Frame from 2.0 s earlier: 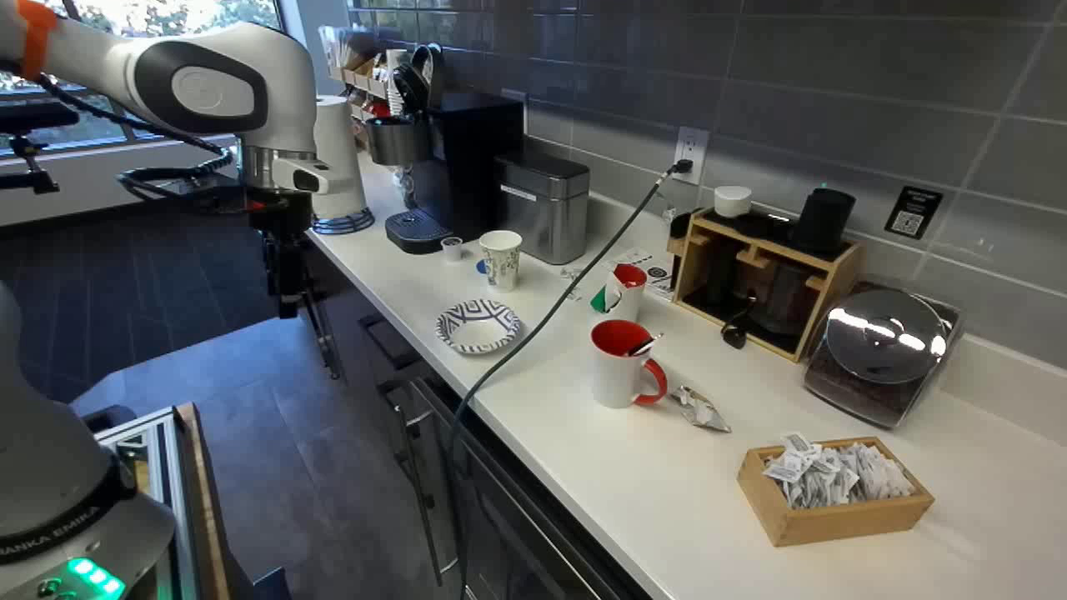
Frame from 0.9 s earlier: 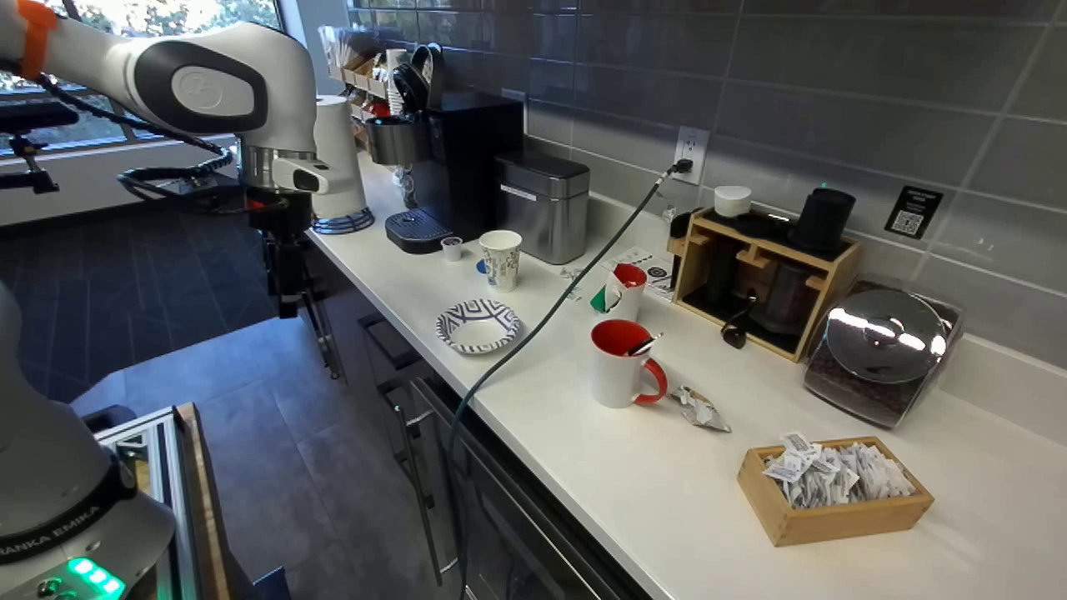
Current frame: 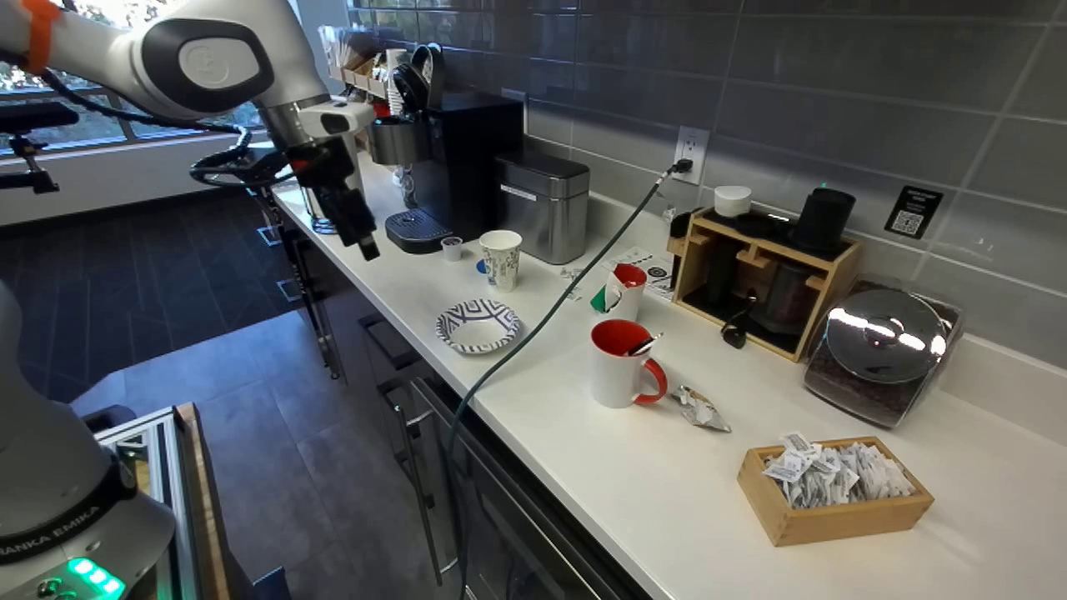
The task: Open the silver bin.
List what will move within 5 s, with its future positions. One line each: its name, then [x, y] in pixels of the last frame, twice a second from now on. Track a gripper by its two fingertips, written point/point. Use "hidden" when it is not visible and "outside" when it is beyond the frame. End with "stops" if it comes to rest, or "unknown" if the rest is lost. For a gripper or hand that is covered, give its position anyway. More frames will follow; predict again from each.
gripper: [372, 261]/[351, 248] [455, 168]/[423, 180] [490, 119]/[459, 150] [493, 112]/[464, 146] [467, 91]/[447, 131] [477, 129]/[464, 170] [496, 133]/[490, 175] [495, 123]/[491, 165] [509, 138]/[505, 177] [528, 133]/[522, 173] [529, 129]/[523, 169]

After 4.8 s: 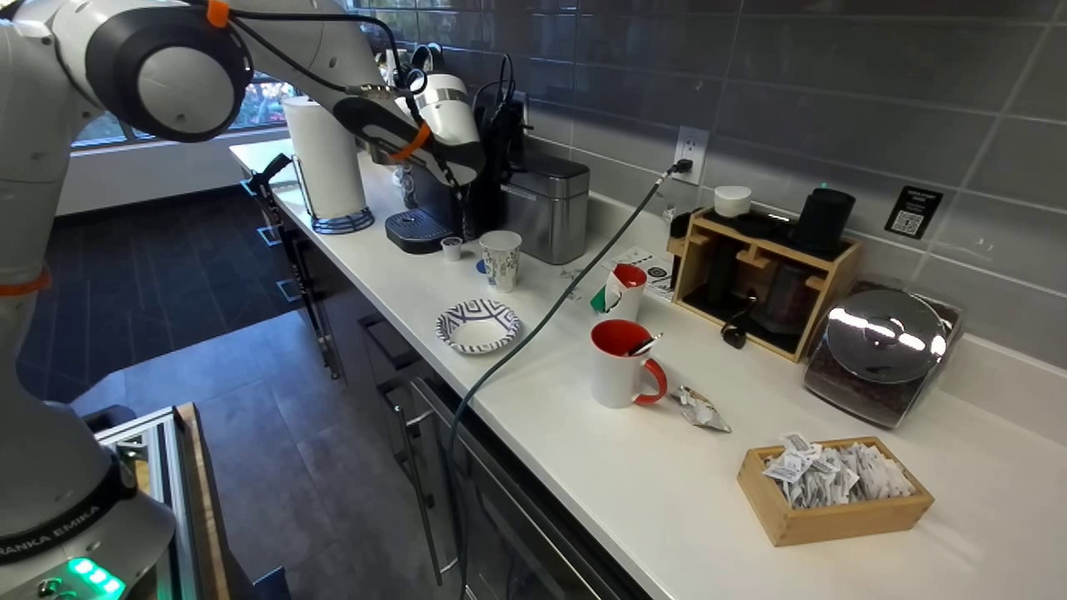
silver bin lid: [542, 163] [544, 155] [547, 147] [549, 141] [552, 138] [556, 137] stops
gripper: [529, 129]/[523, 169] [532, 121]/[526, 161] [542, 93]/[538, 135] [531, 83]/[528, 124] [551, 89]/[544, 128] [564, 79]/[557, 119] [567, 84]/[558, 122] [567, 85]/[555, 122] [562, 96]/[544, 129] [544, 47]/[525, 85] outside/[504, 31]

